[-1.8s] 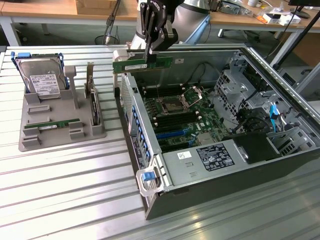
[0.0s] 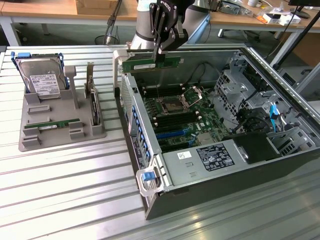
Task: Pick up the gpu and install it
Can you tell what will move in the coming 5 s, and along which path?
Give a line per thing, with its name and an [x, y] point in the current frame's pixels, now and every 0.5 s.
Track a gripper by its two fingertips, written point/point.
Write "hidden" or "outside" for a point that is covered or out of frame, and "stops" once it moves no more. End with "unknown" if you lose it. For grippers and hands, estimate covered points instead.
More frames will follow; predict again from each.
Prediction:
green RAM stick: [151, 64] [154, 64] [156, 64] [158, 64] [161, 64] [163, 64] [165, 64] [167, 64] [169, 64] [171, 64] [173, 64]
gripper: [158, 60]/[158, 60] [160, 60]/[160, 60] [162, 60]/[163, 60] [165, 59]/[165, 60] [167, 59]/[168, 60] [170, 59]/[170, 60] [172, 59]/[172, 60] [174, 59]/[175, 60] [176, 59]/[176, 60] [178, 59]/[179, 60] [180, 59]/[180, 60]

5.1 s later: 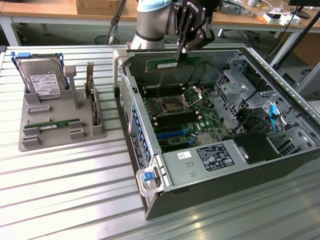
green RAM stick: [173, 64] [176, 64] [177, 64] [179, 64] [180, 64] [182, 64] [184, 64] [186, 63] [188, 63] [189, 63] [192, 63]
gripper: [180, 59]/[180, 60] [182, 59]/[182, 59] [183, 59]/[184, 59] [185, 59]/[186, 59] [187, 59]/[187, 59] [188, 58]/[189, 59] [191, 58]/[191, 59] [192, 58]/[192, 59] [194, 58]/[195, 59] [196, 58]/[197, 59] [198, 58]/[198, 59]

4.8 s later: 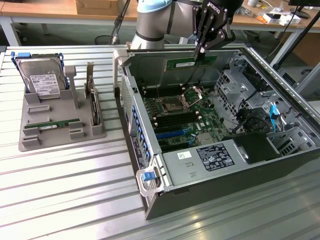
green RAM stick: [191, 63] [192, 63] [194, 63] [197, 63] [200, 63] [202, 63] [205, 63] [209, 62] [213, 62] [217, 62] [220, 62]
gripper: [197, 58]/[198, 59] [199, 58]/[199, 59] [201, 58]/[201, 59] [204, 58]/[204, 58] [206, 58]/[207, 58] [209, 58]/[209, 58] [212, 57]/[213, 58] [215, 57]/[216, 58] [220, 57]/[220, 58] [223, 57]/[224, 58] [227, 57]/[227, 58]

